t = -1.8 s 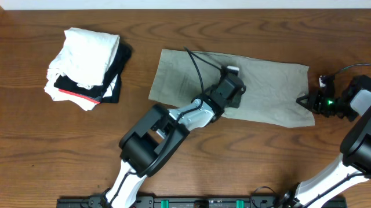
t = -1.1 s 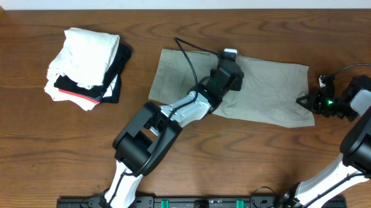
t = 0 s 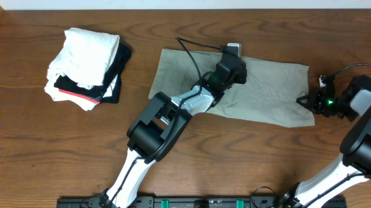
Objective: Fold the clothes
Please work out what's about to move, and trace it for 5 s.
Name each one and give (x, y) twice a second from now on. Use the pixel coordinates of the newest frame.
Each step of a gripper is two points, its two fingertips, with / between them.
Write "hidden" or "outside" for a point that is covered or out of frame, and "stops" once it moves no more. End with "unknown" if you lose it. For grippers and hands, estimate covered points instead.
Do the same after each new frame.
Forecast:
grey-green shorts: (231, 87) (230, 87) (237, 87) (249, 85) (241, 82) (223, 81) (212, 82) (209, 82) stops
robot's left gripper: (242, 61)/(243, 61) (234, 64)/(234, 64) (225, 55)/(225, 55) (164, 51)/(164, 51) (148, 60)/(149, 60) (142, 60)/(143, 60) (130, 65)/(131, 65) (130, 66)/(131, 66) (135, 69)/(136, 69) (152, 43)/(152, 42) (180, 49)/(181, 49)
robot's right gripper: (298, 101)/(298, 101) (296, 101)/(296, 101) (301, 100)/(301, 100) (321, 86)/(321, 86) (301, 56)/(301, 56) (229, 57)/(229, 57) (200, 80)/(200, 80) (186, 82)/(191, 81) (170, 67)/(176, 65) (233, 49)/(233, 49) (230, 60)/(230, 60)

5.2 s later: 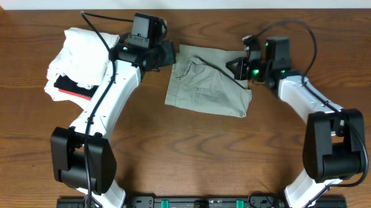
robot's left gripper: (168, 54)/(169, 54) (156, 59)/(156, 59) (157, 59)/(158, 59) (191, 72)/(192, 72) (191, 86)/(191, 85) (185, 86)/(185, 86) (184, 87)/(185, 87) (185, 70)/(186, 70) (217, 89)/(218, 89) (227, 104)/(227, 104) (234, 107)/(234, 107)
robot's right gripper: (225, 66)/(225, 66) (204, 98)/(204, 98) (200, 97)/(200, 97) (235, 93)/(235, 93) (243, 90)/(243, 90) (243, 96)/(243, 96) (241, 121)/(241, 121) (240, 109)/(240, 109) (246, 76)/(246, 76) (241, 82)/(241, 82) (239, 80)/(239, 80)

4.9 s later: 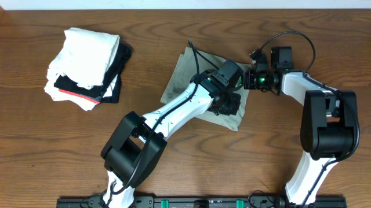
robot's left gripper: (232, 109)/(233, 109) (236, 107)/(236, 107) (232, 120)/(233, 120) (221, 133)/(222, 133) (213, 102)/(214, 103) (182, 102)/(183, 102) (174, 77)/(176, 76) (180, 66)/(186, 64) (169, 61)/(178, 59) (159, 78)/(178, 77) (167, 89)/(185, 90)
robot's right gripper: (239, 80)/(239, 80) (239, 80)/(239, 80) (239, 81)/(239, 81) (238, 81)/(238, 81) (238, 81)/(238, 81) (238, 81)/(238, 81) (236, 82)/(236, 82) (236, 82)/(236, 82) (233, 82)/(238, 82) (243, 77)/(264, 78) (260, 87)/(287, 92)

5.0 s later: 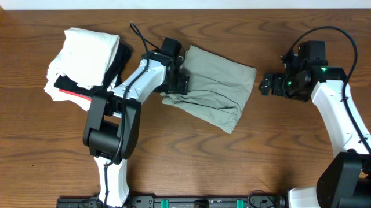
grey-green shorts: (209, 88) (209, 88) (209, 85) (152, 39) (134, 30) (124, 24) (107, 24) (90, 24) (90, 37) (90, 50) (90, 55)
robot's left gripper: (167, 89)/(185, 90) (176, 94)/(177, 94) (175, 84)/(176, 84) (132, 26)/(133, 26) (88, 23)/(89, 22) (105, 6)/(106, 6) outside (61, 13)/(61, 12) (69, 49)/(69, 48) (63, 82)/(67, 75) (60, 88)/(69, 69)
robot's right gripper: (260, 87)/(287, 92) (259, 105)/(273, 108) (253, 107)/(277, 113) stops

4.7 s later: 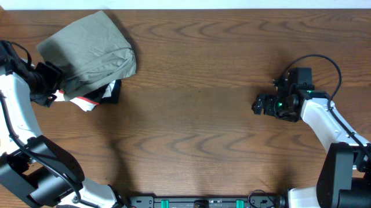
robot's left gripper: (56, 95)/(66, 76) (51, 74)/(61, 53) (65, 43)/(68, 39) (75, 67)/(76, 65) (71, 80)/(72, 79) (63, 64)/(64, 62) (63, 62)/(76, 39) stops
robot's right gripper: (253, 107)/(277, 113) (253, 107)/(277, 113) (253, 107)/(277, 113) (253, 107)/(277, 113) (253, 107)/(277, 113) (253, 107)/(277, 113) (253, 107)/(277, 113) (253, 107)/(277, 112) (256, 95)/(288, 88) (286, 131)/(325, 122) (271, 112)/(307, 105)

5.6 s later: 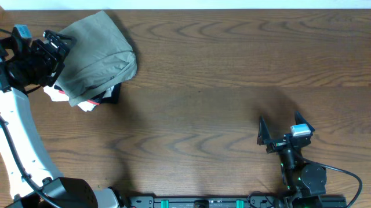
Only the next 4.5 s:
robot's left gripper: (63, 62)/(75, 39) (63, 62)/(75, 39) (63, 62)/(75, 39) (73, 57)/(89, 37) (124, 86)/(152, 90) (116, 114)/(143, 115) (114, 114)/(141, 115) (108, 116)/(137, 118) stops

